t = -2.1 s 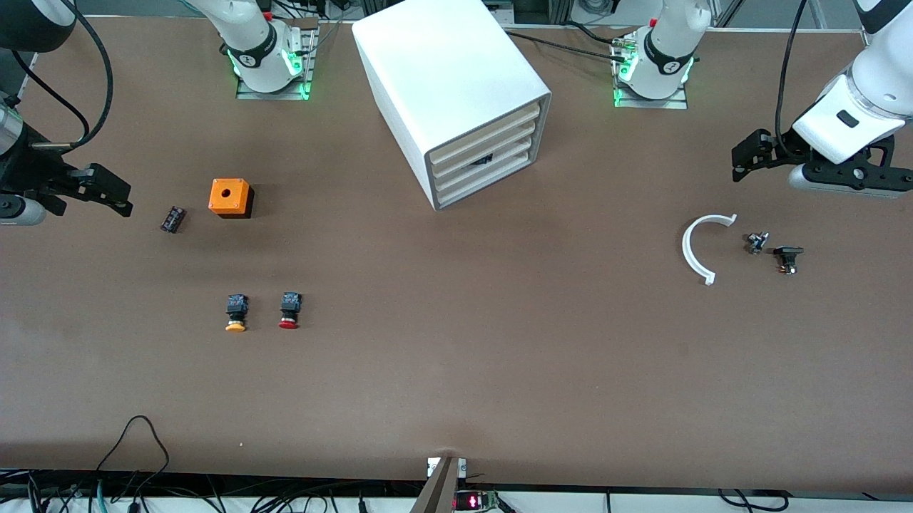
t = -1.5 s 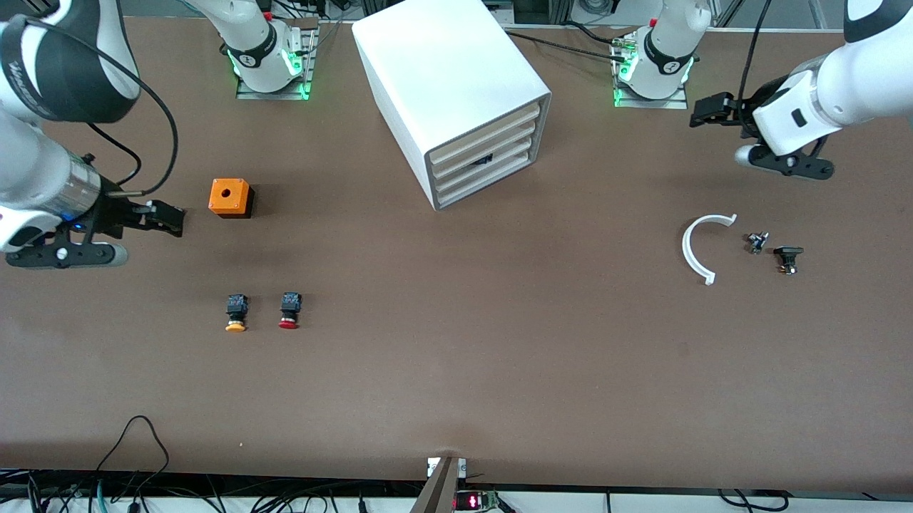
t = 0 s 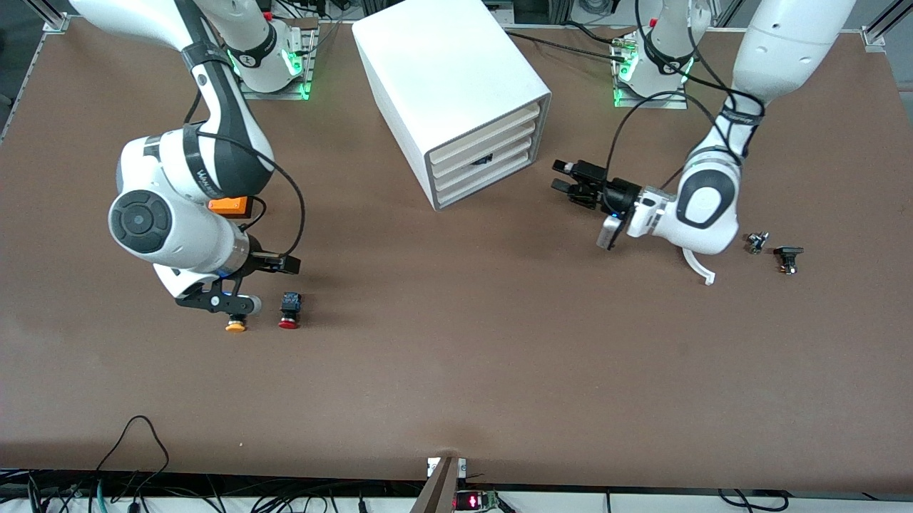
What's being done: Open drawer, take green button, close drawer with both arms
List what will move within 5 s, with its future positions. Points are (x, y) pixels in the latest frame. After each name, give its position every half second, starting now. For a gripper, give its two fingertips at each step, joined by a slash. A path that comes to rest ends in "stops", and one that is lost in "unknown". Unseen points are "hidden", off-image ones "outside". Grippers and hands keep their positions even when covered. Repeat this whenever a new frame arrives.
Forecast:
white drawer: (465, 141) (465, 141) (465, 141) (465, 141) (465, 141) (466, 143) (479, 160) (495, 181) (499, 187) stops
green push button: (481, 160) (481, 160) (481, 160) (481, 160) (481, 160) (481, 162) (493, 183) (508, 208) (512, 215) stops
robot's left gripper: (552, 165)/(551, 182) (519, 160)/(520, 172) (517, 160)/(518, 171) (509, 154)/(509, 164) (501, 153)/(501, 157) (502, 154)/(502, 157) (518, 179)/(518, 182) (539, 209)/(539, 213) (541, 214)/(544, 222) (560, 221)/(569, 236) (577, 232)/(594, 244)
robot's right gripper: (246, 264)/(290, 270) (277, 264)/(319, 276) (312, 259)/(351, 277) (351, 259)/(384, 285) (368, 259)/(393, 293) (372, 258)/(397, 293) (387, 251)/(412, 285) (426, 227)/(452, 260) (474, 202)/(503, 231) (493, 203)/(519, 231) (500, 208)/(524, 235)

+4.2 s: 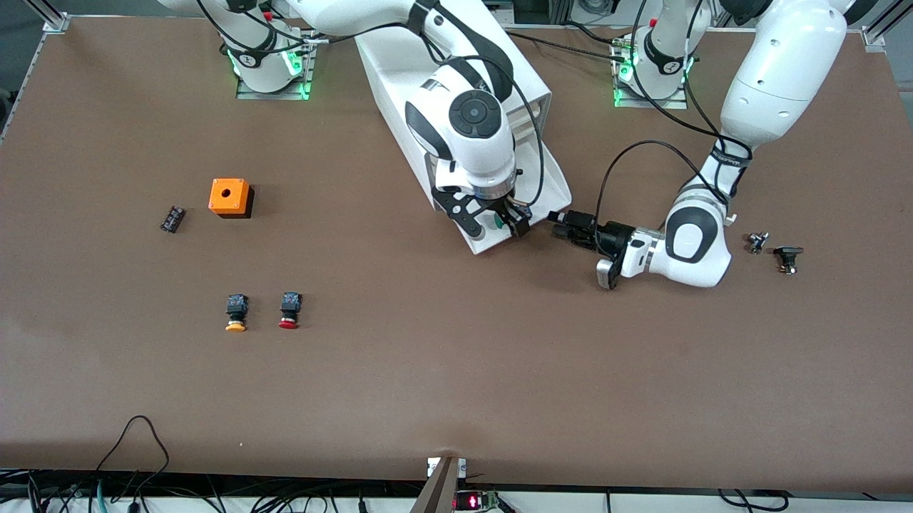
green push button: (512, 215) (512, 215) (512, 215) (512, 215) (511, 214) (451, 239) (377, 278) (337, 306) (329, 311) stops
robot's left gripper: (547, 216)/(551, 228) (567, 226)/(579, 240) (582, 235)/(604, 246) (622, 235)/(656, 247) (673, 241)/(719, 256) (685, 248)/(737, 264) (692, 244)/(749, 255) (665, 252)/(720, 253) (578, 268)/(621, 260) (524, 240)/(561, 231) (520, 245)/(555, 233)
robot's right gripper: (486, 203)/(514, 232) (497, 205)/(522, 233) (504, 206)/(527, 230) (513, 210)/(524, 222) (510, 208)/(523, 220) (448, 237)/(467, 245) (347, 275)/(368, 275) (325, 296)/(343, 292) (317, 305)/(334, 302) stops

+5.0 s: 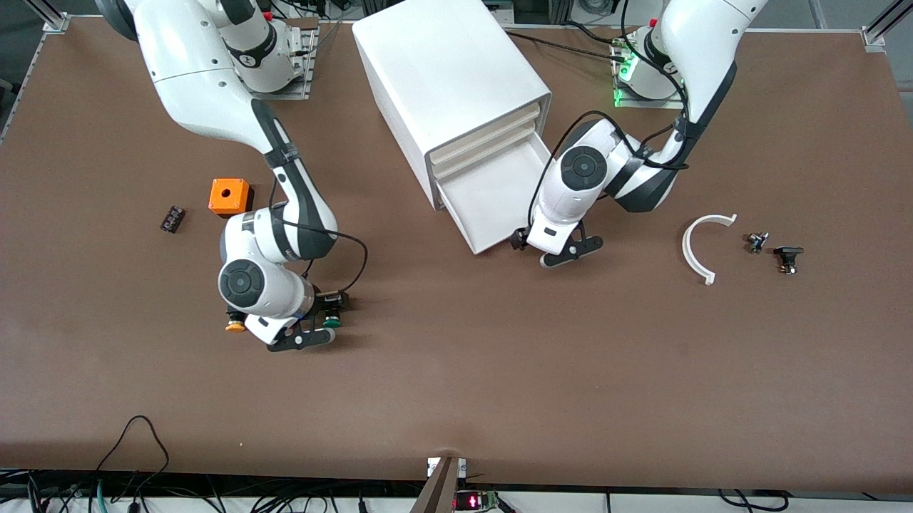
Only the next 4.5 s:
white drawer: (499, 187) (496, 183) (476, 155) (466, 142) stops
robot's left gripper: (521, 246)/(555, 233) (510, 240)/(543, 224) (488, 208)/(521, 195) (475, 186)/(508, 175) (477, 188)/(511, 177) (530, 209)/(570, 204) (608, 201)/(657, 203) (714, 188)/(768, 197) (739, 187)/(796, 193) (739, 185)/(796, 191)
robot's right gripper: (309, 311)/(339, 306) (255, 313)/(295, 310) (197, 297)/(240, 297) (139, 229)/(188, 229) (101, 167)/(155, 171) (94, 147)/(149, 150) (104, 144)/(161, 146) (99, 144)/(156, 147) (98, 154)/(156, 157) (80, 162)/(142, 163)

